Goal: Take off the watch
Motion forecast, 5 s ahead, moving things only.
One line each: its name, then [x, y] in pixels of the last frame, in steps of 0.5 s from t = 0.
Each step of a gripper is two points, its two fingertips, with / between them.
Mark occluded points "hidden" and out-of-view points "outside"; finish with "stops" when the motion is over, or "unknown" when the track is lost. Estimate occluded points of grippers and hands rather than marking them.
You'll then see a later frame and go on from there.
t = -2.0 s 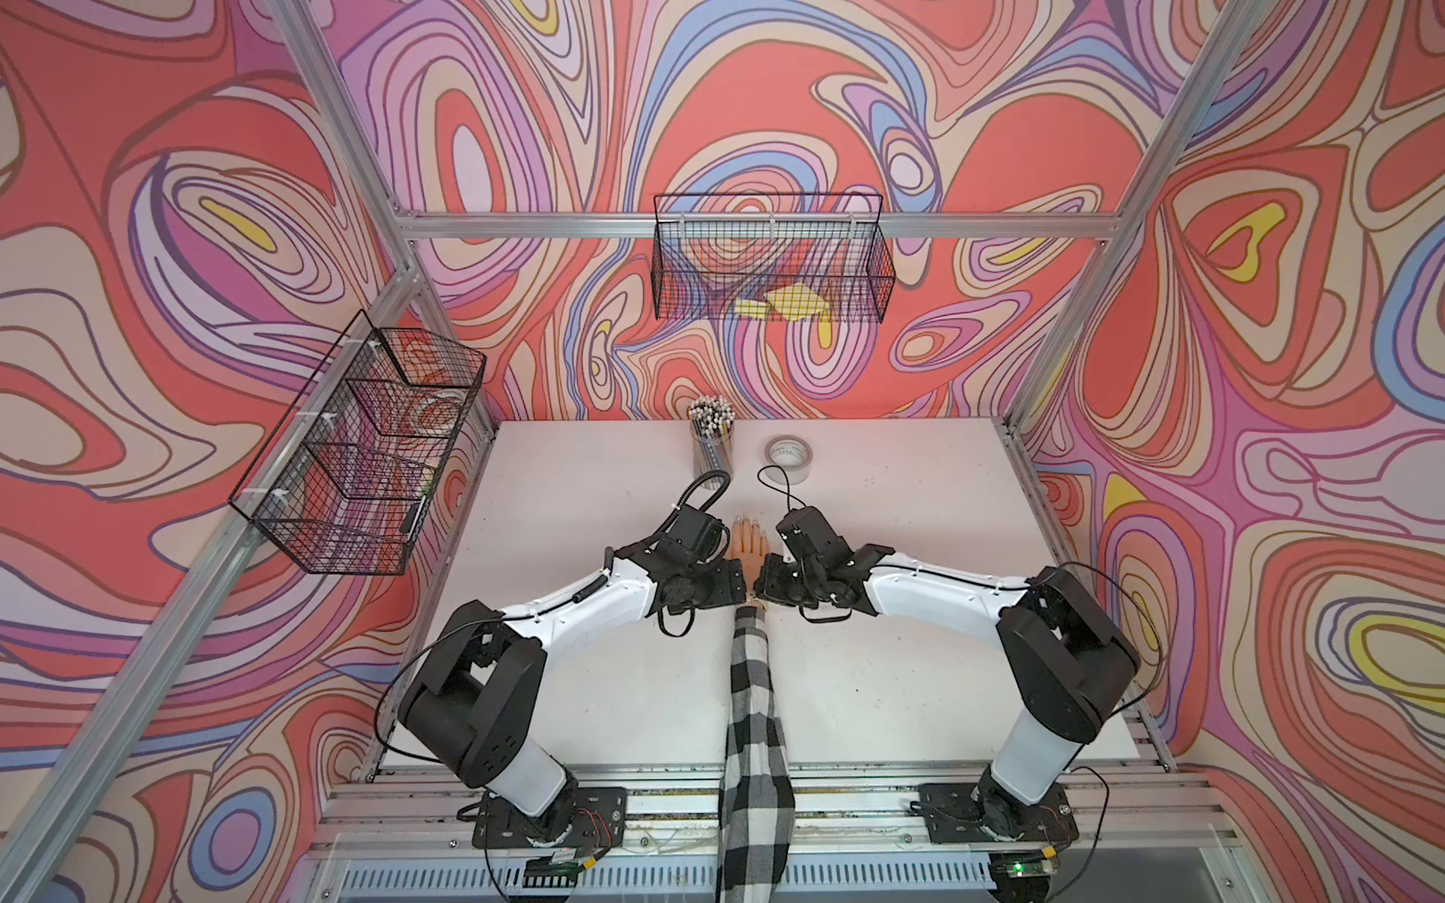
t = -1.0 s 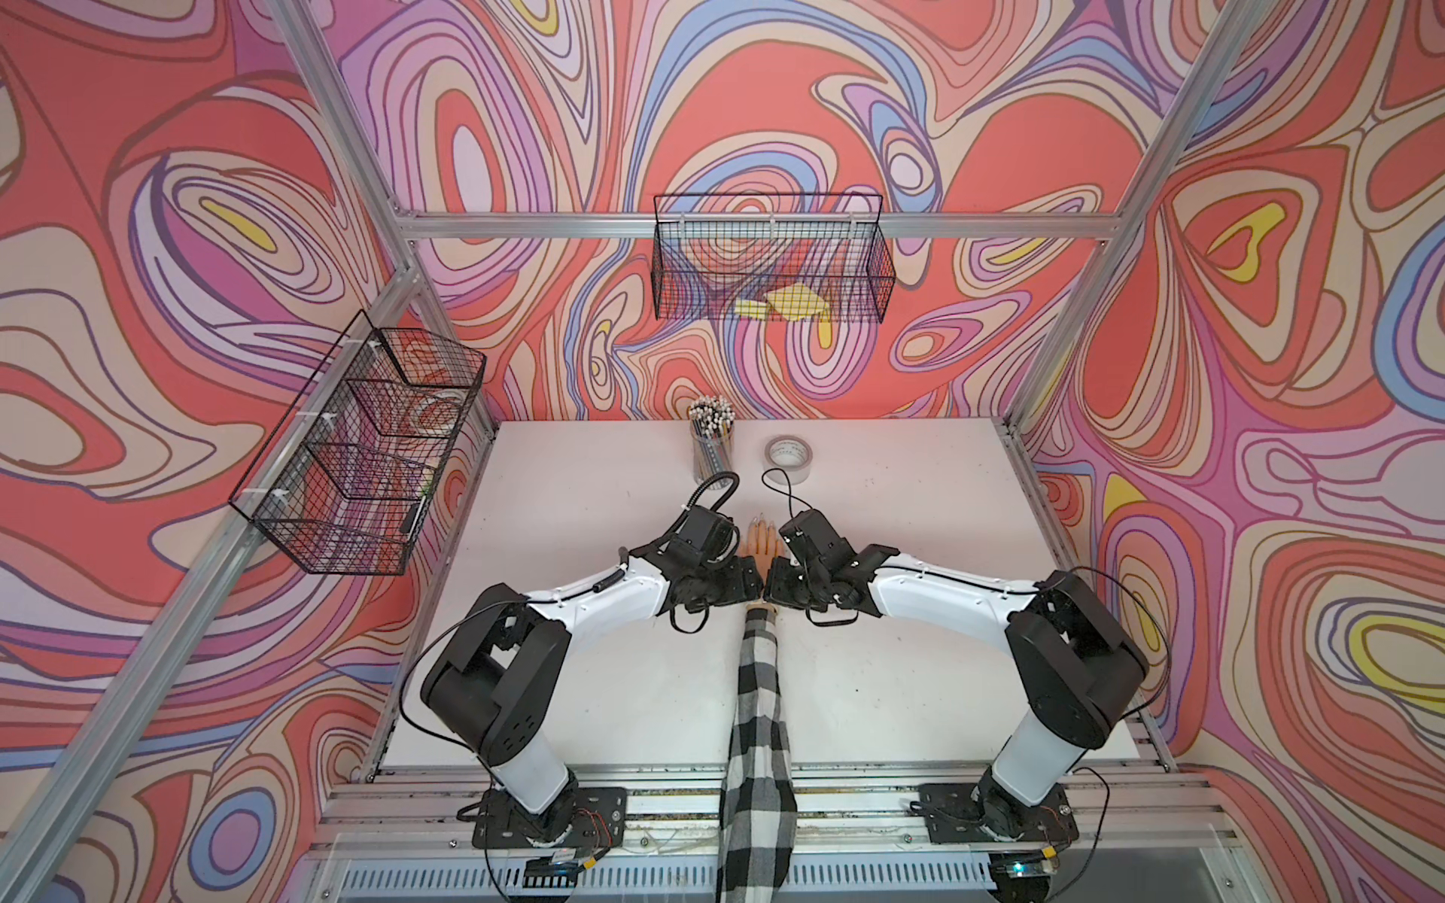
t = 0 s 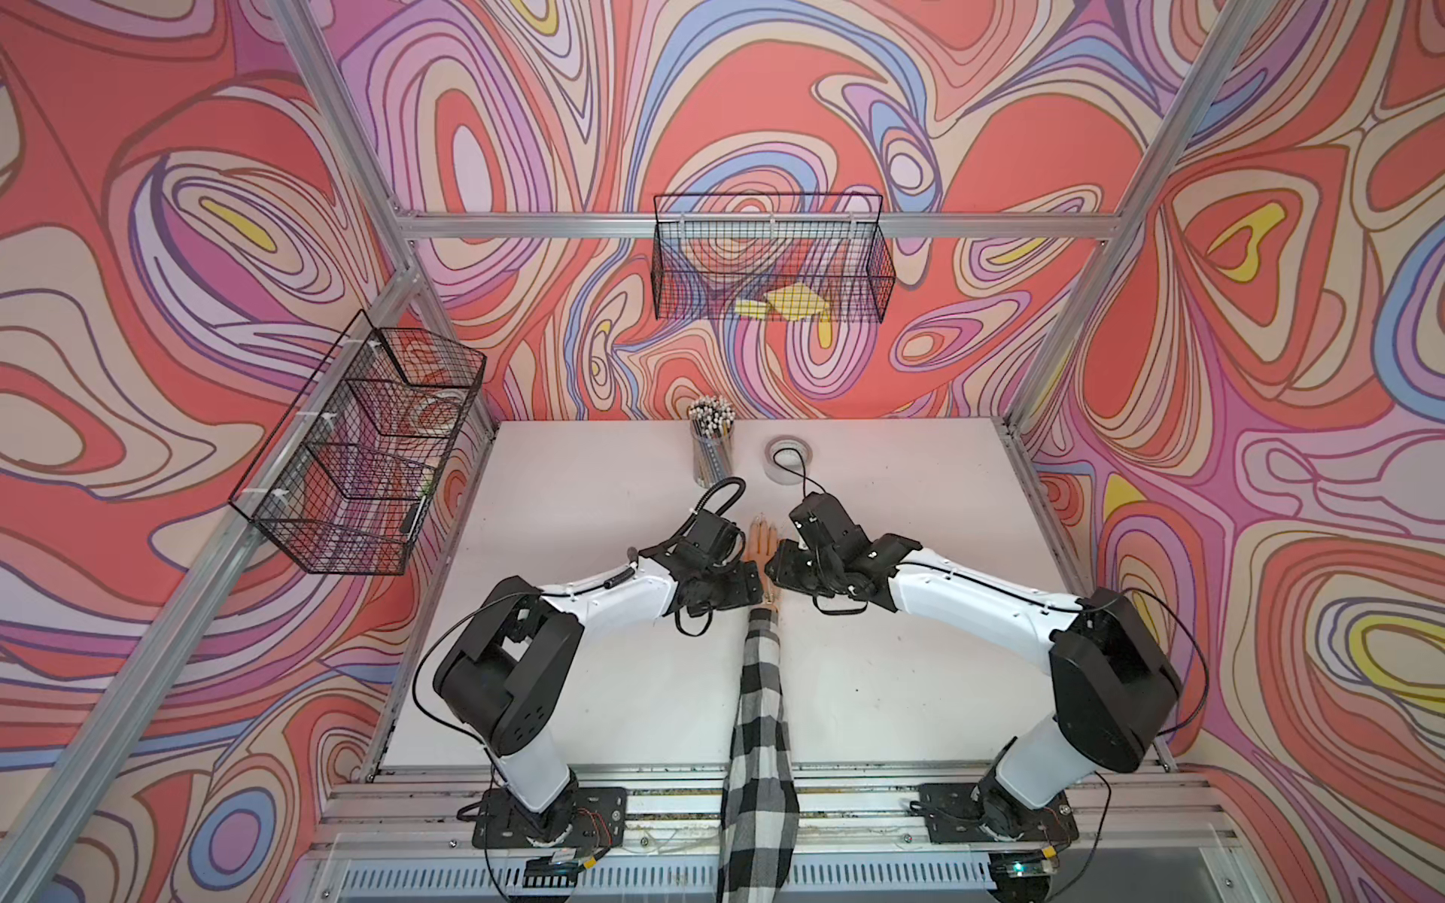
robot's right gripper: [767, 568]/[781, 572] [775, 587]/[806, 602] [756, 584]/[779, 599] [748, 579]/[764, 595] [748, 572]/[765, 590] [772, 590]/[791, 614] [767, 581]/[776, 603] [763, 579]/[771, 598] [755, 571]/[762, 588] [766, 583]/[774, 601] [762, 583]/[770, 601]

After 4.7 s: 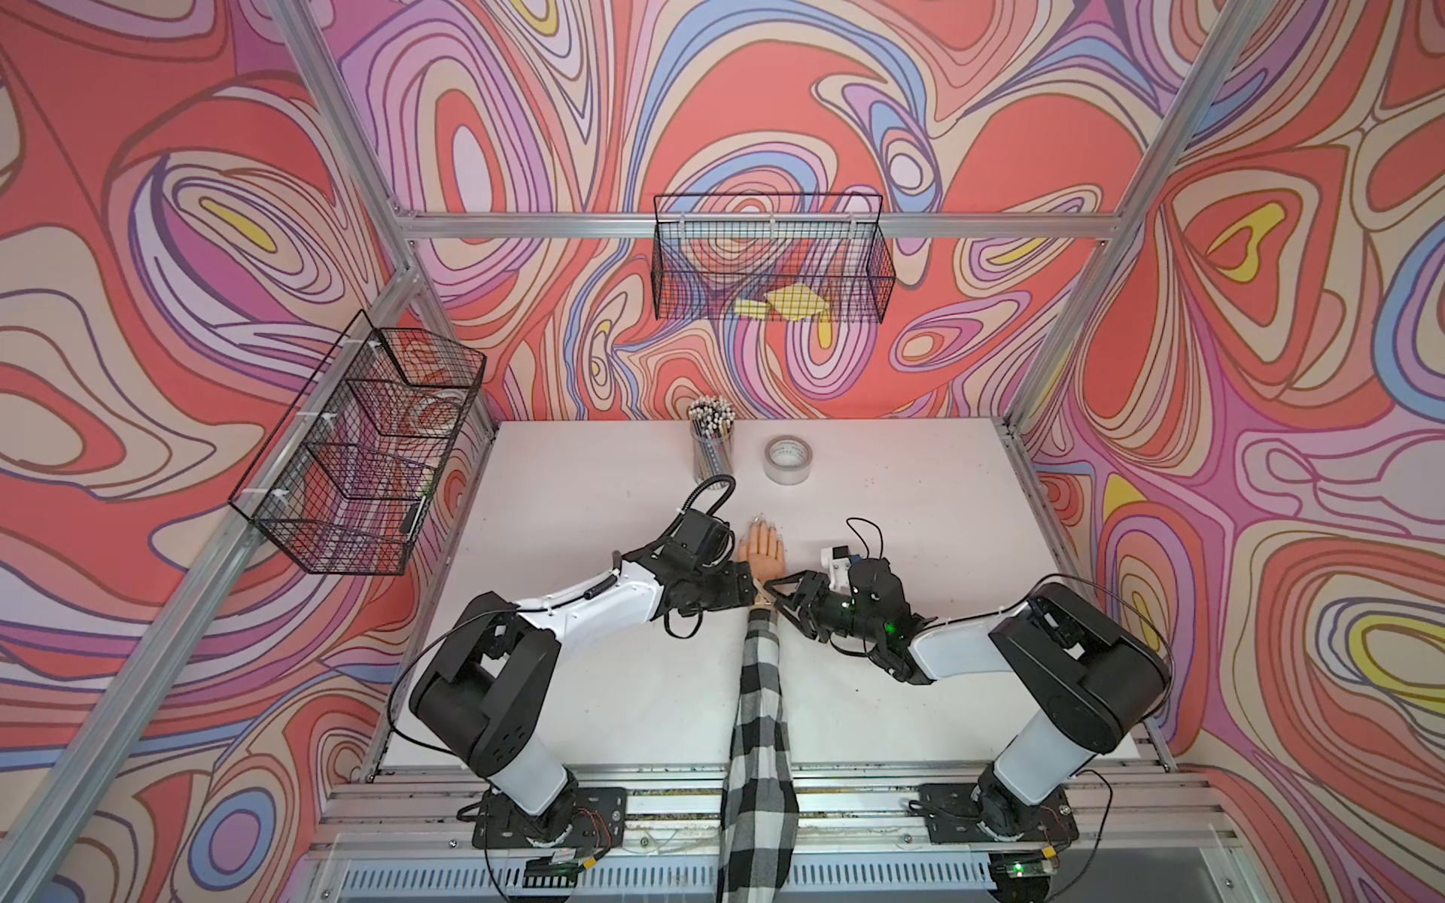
robot's left gripper: [715, 599]/[756, 590] [714, 601]/[755, 593] [713, 602]/[754, 594] [713, 603]/[755, 594] [709, 610]/[751, 602] [704, 614]/[745, 606] [701, 617]/[742, 608] [699, 616]/[740, 607] [683, 599]/[724, 589] stops
robot's right gripper: [766, 585]/[775, 603] [758, 579]/[766, 596] [752, 571]/[759, 587] [769, 579]/[778, 594] [759, 577]/[767, 591] [756, 581]/[764, 594] [752, 584]/[761, 597] [735, 581]/[744, 593] [753, 572]/[763, 584] [755, 587]/[765, 598] [749, 585]/[759, 595]

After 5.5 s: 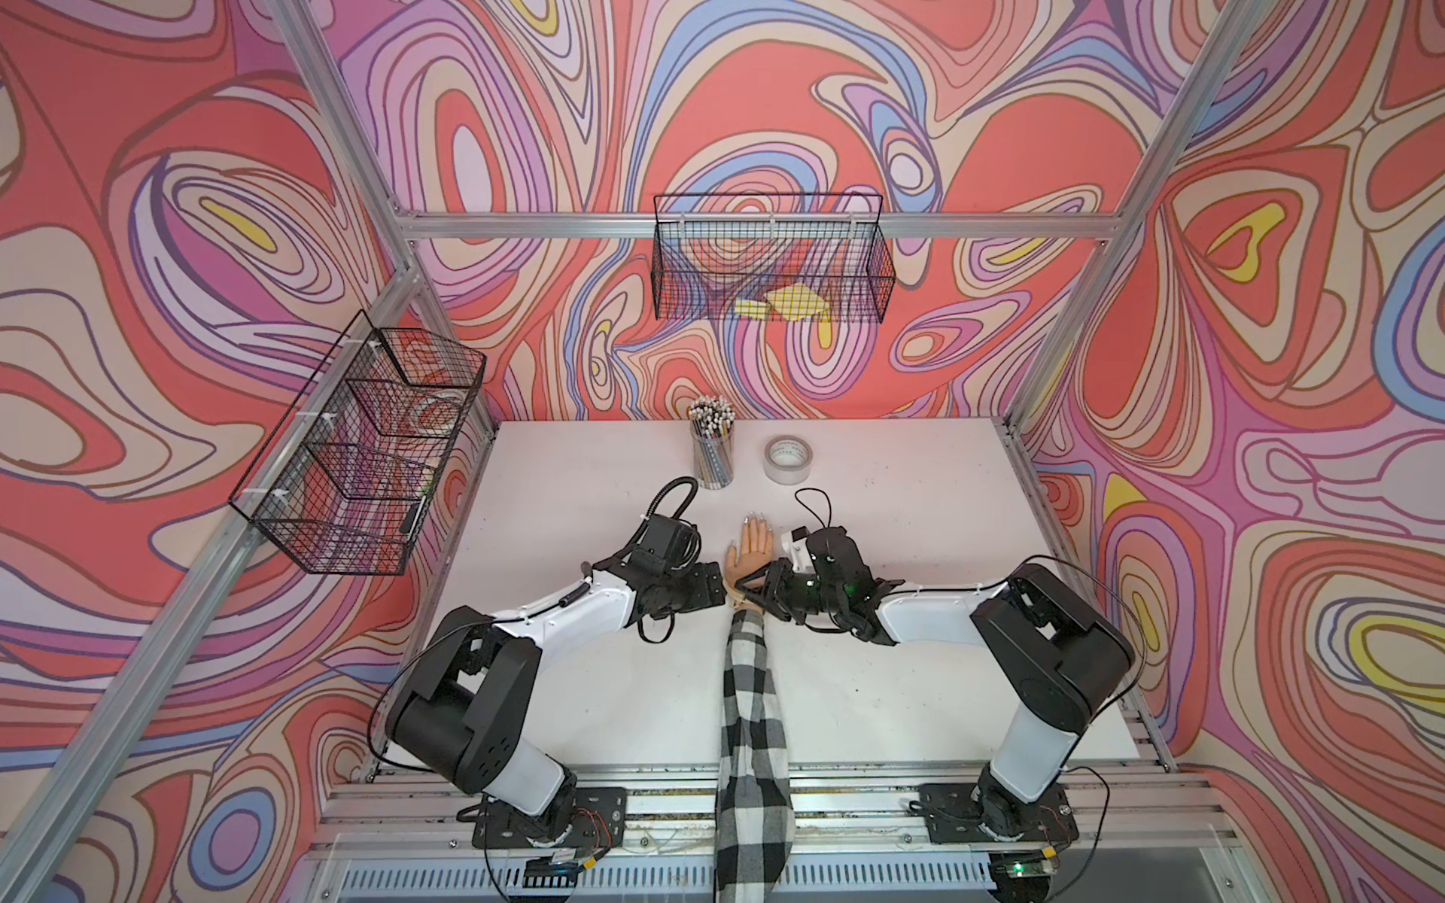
robot's right gripper: [736, 585]/[745, 596] [713, 588]/[723, 598] [707, 573]/[716, 582] [739, 576]/[758, 581] [739, 595]/[759, 595] [727, 592]/[744, 593] [725, 600]/[738, 602] [722, 597]/[733, 602] [716, 594]/[725, 601] stops

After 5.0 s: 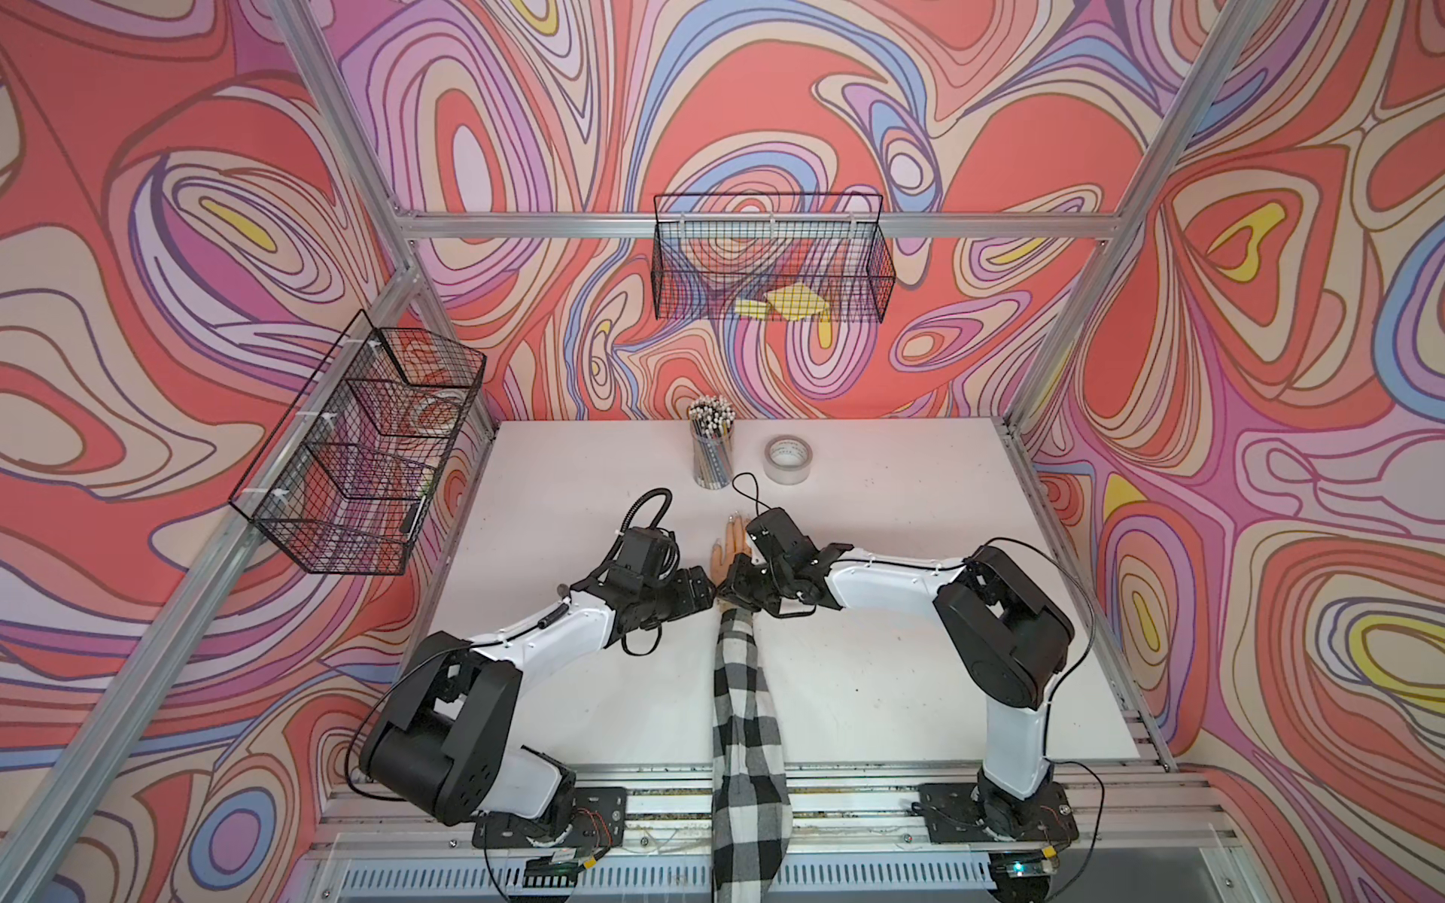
beige wristwatch: [734, 600] [737, 600] [737, 602] [736, 601] [734, 603] hidden hidden hidden [725, 605] [785, 601] [855, 597]
robot's left gripper: [677, 605]/[715, 591] [678, 604]/[716, 589] [676, 599]/[714, 584] [669, 601]/[707, 586] [649, 594]/[685, 573] [646, 599]/[681, 577] [640, 604]/[675, 580] [650, 598]/[683, 575] [661, 599]/[692, 576] [661, 593]/[693, 570] [656, 586]/[693, 565]
robot's right gripper: [716, 592]/[722, 596] [716, 596]/[720, 598] [722, 601]/[723, 602] [717, 577]/[739, 574] [715, 606]/[736, 590] [725, 610]/[743, 590] [731, 599]/[735, 593] [732, 593]/[733, 592] [733, 578]/[734, 577] [796, 547]/[797, 547] [872, 552]/[873, 552]

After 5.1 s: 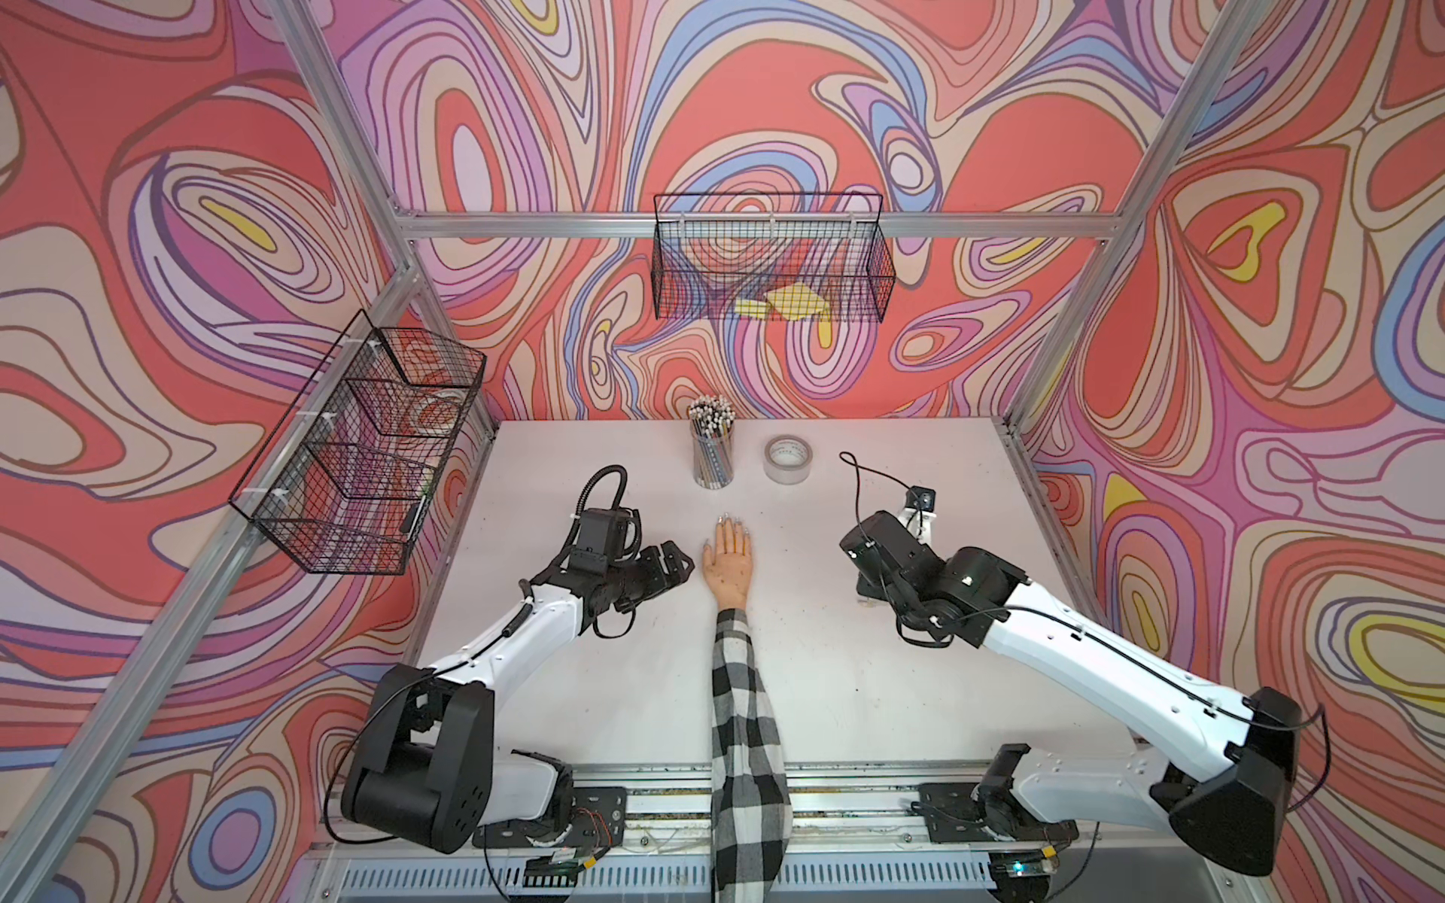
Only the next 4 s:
beige wristwatch: [869, 596] [854, 626] [833, 600] stops
robot's left gripper: [656, 586]/[693, 565] [655, 586]/[693, 565] [655, 586]/[692, 565] [642, 556]/[686, 539] [561, 540]/[619, 533] [541, 562]/[597, 555] [551, 552]/[606, 548] stops
robot's right gripper: [888, 561]/[890, 562] [869, 582]/[870, 582] [837, 556]/[839, 556] [812, 518]/[865, 524] [916, 493]/[972, 513] [927, 513]/[983, 527] stops

